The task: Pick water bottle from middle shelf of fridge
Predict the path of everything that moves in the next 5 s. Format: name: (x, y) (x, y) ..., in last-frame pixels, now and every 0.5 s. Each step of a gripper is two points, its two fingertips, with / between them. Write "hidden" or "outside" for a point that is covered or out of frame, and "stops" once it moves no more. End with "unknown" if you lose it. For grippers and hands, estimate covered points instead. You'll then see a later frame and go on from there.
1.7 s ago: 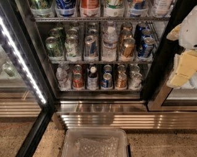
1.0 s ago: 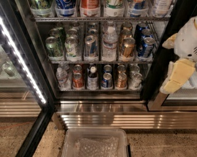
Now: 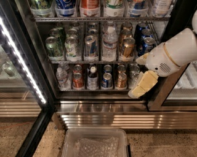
robot gripper with yellow fingers: (130, 96)/(137, 61) (122, 94)/(127, 60) (117, 91)/(122, 58) (114, 87)/(119, 56) (110, 84)/(117, 54) (113, 79)/(122, 50) (114, 79)/(122, 50) (112, 78)/(118, 49) (109, 74)/(115, 44) (108, 68)/(116, 38) (107, 66)/(116, 36)

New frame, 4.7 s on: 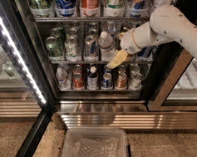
clear water bottle: (109, 37) (109, 37) (108, 37) (107, 37) (104, 39) (102, 40) (102, 41) (101, 41) stops
silver and blue Red Bull can: (93, 40) (93, 40) (93, 40) (92, 40) (91, 40) (90, 40) (90, 40) (88, 40) stops
robot gripper with yellow fingers: (108, 67)/(116, 36) (107, 65)/(116, 36) (105, 64)/(115, 35) (104, 62)/(113, 36) (104, 57)/(110, 39) (104, 55)/(108, 42) (105, 55)/(108, 42) (103, 54)/(106, 42) (102, 53)/(106, 42) (103, 53)/(107, 41) (104, 52)/(108, 41)

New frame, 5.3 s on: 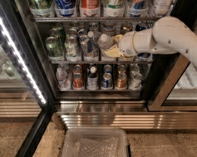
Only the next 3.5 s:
clear water bottle: (107, 46) (107, 47) (108, 47) (109, 47) (111, 48) stops
clear water bottle: (100, 41) (100, 41) (102, 44) (103, 48) (105, 52) stops
robot gripper with yellow fingers: (105, 52)/(109, 40) (105, 52)/(109, 40) (106, 53)/(110, 40) (108, 54)/(111, 40) (109, 55)/(113, 40) (110, 56)/(114, 40) (110, 56)/(115, 40) (110, 57)/(116, 40)

